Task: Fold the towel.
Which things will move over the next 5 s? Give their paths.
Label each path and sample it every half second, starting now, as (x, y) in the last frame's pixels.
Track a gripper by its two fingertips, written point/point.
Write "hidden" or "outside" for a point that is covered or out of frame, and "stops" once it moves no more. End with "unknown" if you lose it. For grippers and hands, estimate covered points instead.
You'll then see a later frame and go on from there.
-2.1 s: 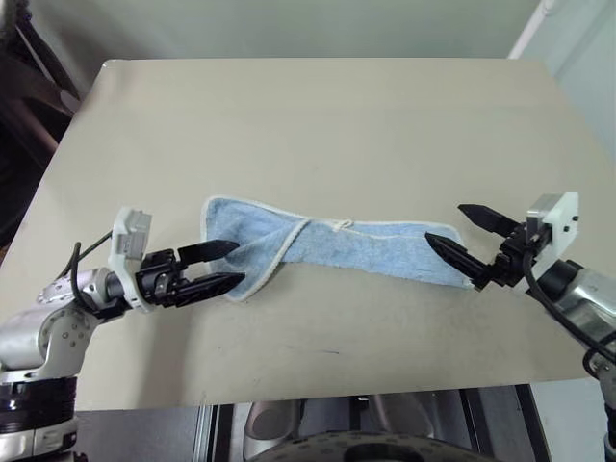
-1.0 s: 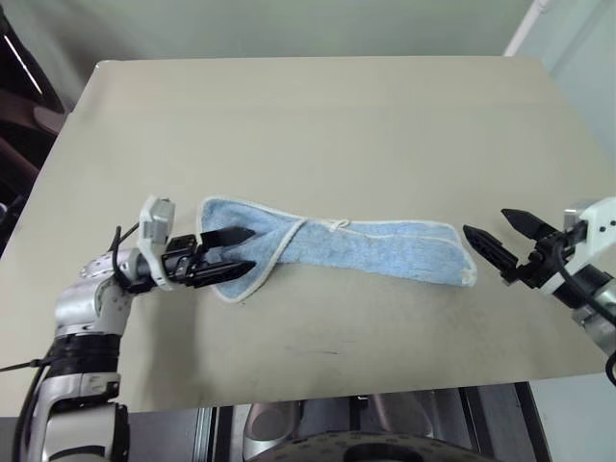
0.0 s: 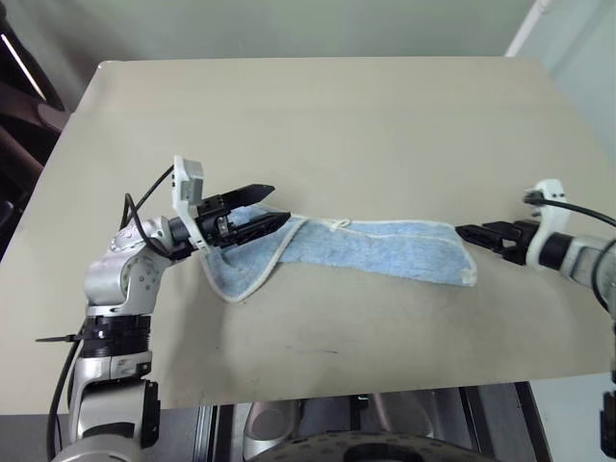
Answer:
light blue towel: (327, 247) (327, 247) (327, 247) (327, 247) (330, 243) (343, 226) (356, 210) (375, 187) (398, 160) (422, 131) (431, 122)
left gripper: (275, 188)/(291, 215) (281, 195)/(297, 224) (281, 202)/(297, 230) (278, 206)/(295, 235) (271, 211)/(287, 240) (267, 202)/(285, 229) (263, 193)/(283, 219) (265, 186)/(286, 211) (257, 174)/(281, 195) (247, 161)/(270, 175) (259, 170)/(275, 183)
right gripper: (460, 233)/(455, 228) (447, 218)/(426, 224) (448, 227)/(431, 234) (436, 228)/(423, 233) (432, 219)/(429, 220) (444, 182)/(440, 184) (455, 146)/(451, 148) (468, 106)/(464, 109) (491, 58)/(488, 61) (523, 6)/(519, 9) outside

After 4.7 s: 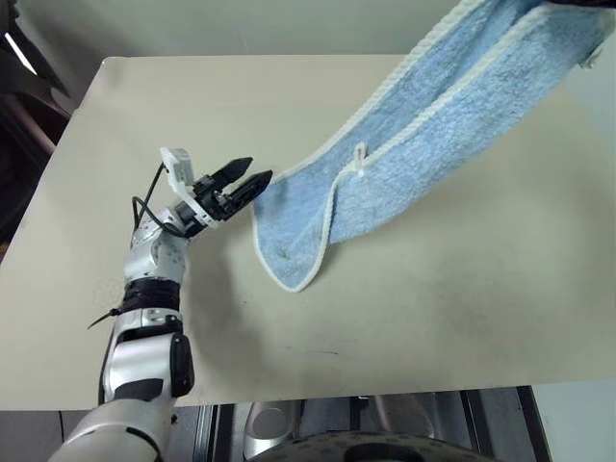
light blue towel: (428, 125) (433, 120) (441, 122) (446, 123) (443, 129) (442, 133) (445, 135) (446, 139) (443, 142) (434, 150) (373, 105)
left gripper: (253, 159)/(272, 171) (263, 178)/(277, 192) (282, 183)/(296, 197) (298, 184)/(315, 198) (322, 187)/(332, 202) (345, 188)/(348, 205) (353, 178)/(360, 199) (362, 184)/(364, 208) (377, 193)/(368, 226) (378, 185)/(366, 227) (290, 126)/(300, 159)

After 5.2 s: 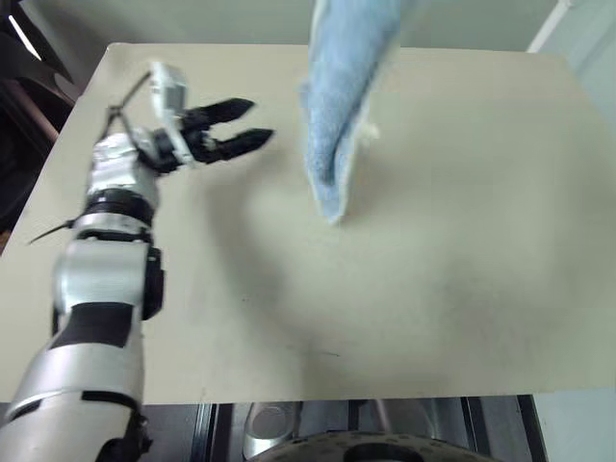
light blue towel: (348, 87) (436, 151) (458, 109) (458, 101) (456, 99) (454, 97) (453, 94) (452, 92) (452, 90) (450, 104) (409, 111)
left gripper: (255, 103)/(274, 132) (273, 125)/(288, 152) (295, 155)/(299, 193) (303, 166)/(309, 206) (310, 181)/(320, 222) (316, 198)/(329, 236) (318, 199)/(335, 234) (313, 200)/(331, 227) (302, 212)/(306, 215) (250, 155)/(254, 157) (236, 64)/(239, 67)
right gripper: outside (506, 42)/(502, 47) outside outside outside outside outside outside outside outside (569, 29)/(565, 33)

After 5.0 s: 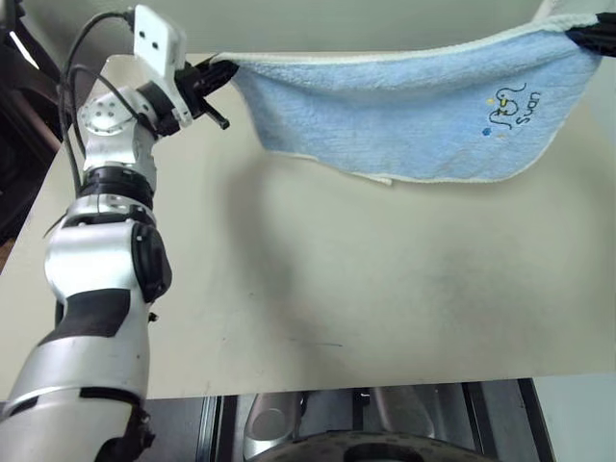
light blue towel: (409, 111) (392, 95) (369, 138) (359, 227) (354, 253) (364, 257) (359, 250) (361, 254) stops
left gripper: (236, 64)/(239, 67) (233, 62)/(236, 64) (210, 118)/(213, 120) (195, 220)/(198, 224) (196, 272)/(200, 276) (230, 256)/(234, 259) (228, 245)/(232, 249) (235, 220)/(239, 248) (231, 163)/(239, 198) (325, 186)/(333, 226) (363, 252)/(364, 299)
right gripper: (569, 29)/(565, 33) (555, 26)/(551, 29) (526, 111)/(522, 115) (516, 228)/(512, 233) (518, 253)/(514, 258) (503, 242)/(499, 245) (480, 220)/(475, 223) (495, 224)/(475, 252) (527, 181)/(504, 199) (482, 244)/(475, 245) (475, 286)/(469, 274)

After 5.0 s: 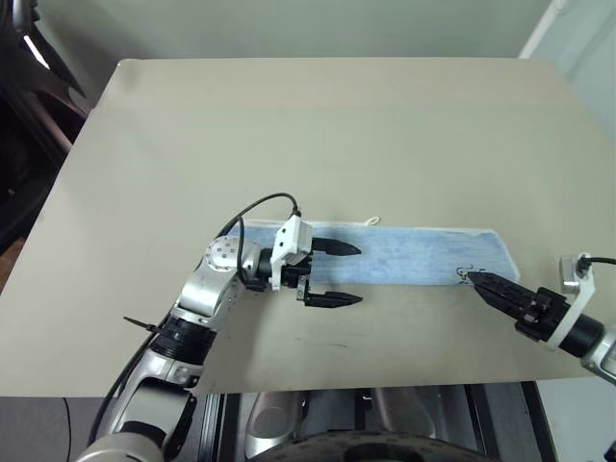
light blue towel: (364, 255) (365, 257) (366, 259) (367, 259) (364, 257) (362, 256) (371, 258) (377, 262) (353, 259) (340, 260) (335, 260)
left gripper: (362, 252)/(363, 299) (373, 245)/(375, 293) (371, 238)/(375, 286) (370, 234)/(374, 282) (370, 226)/(377, 274) (367, 223)/(374, 271) (363, 221)/(372, 268) (360, 217)/(369, 262) (356, 216)/(367, 261) (344, 215)/(356, 257) (336, 208)/(346, 250)
right gripper: (474, 286)/(467, 274) (496, 285)/(494, 262) (495, 290)/(494, 263) (500, 290)/(499, 259) (496, 285)/(497, 251) (489, 280)/(488, 262) (503, 276)/(499, 265) (493, 264)/(489, 259) (440, 254)/(437, 251) (396, 264)/(392, 263) (371, 280)/(367, 280)

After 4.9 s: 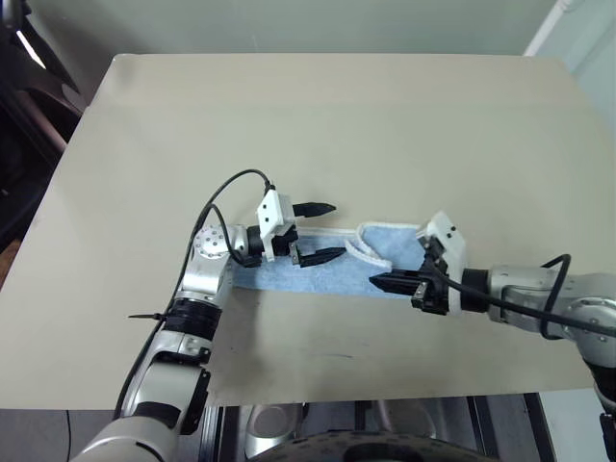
light blue towel: (335, 260) (333, 260) (331, 258) (332, 259) (331, 258) (330, 259) (330, 259) (326, 260) (320, 261) (315, 261) (313, 259)
left gripper: (336, 208)/(346, 249) (336, 209)/(345, 251) (333, 198)/(346, 239) (365, 208)/(368, 222) (375, 254)/(375, 257) (371, 279)/(371, 281) (357, 233)/(359, 244) (315, 202)/(319, 219) (262, 233)/(266, 240) (215, 267)/(218, 265) (211, 292)/(217, 275)
right gripper: (372, 279)/(369, 279) (362, 282)/(357, 284) (373, 247)/(355, 270) (402, 227)/(395, 235) (406, 227)/(404, 228) (383, 249)/(381, 251) (391, 244)/(388, 246) (391, 223)/(384, 232) (381, 213)/(367, 235) (371, 205)/(350, 236) (367, 208)/(344, 234)

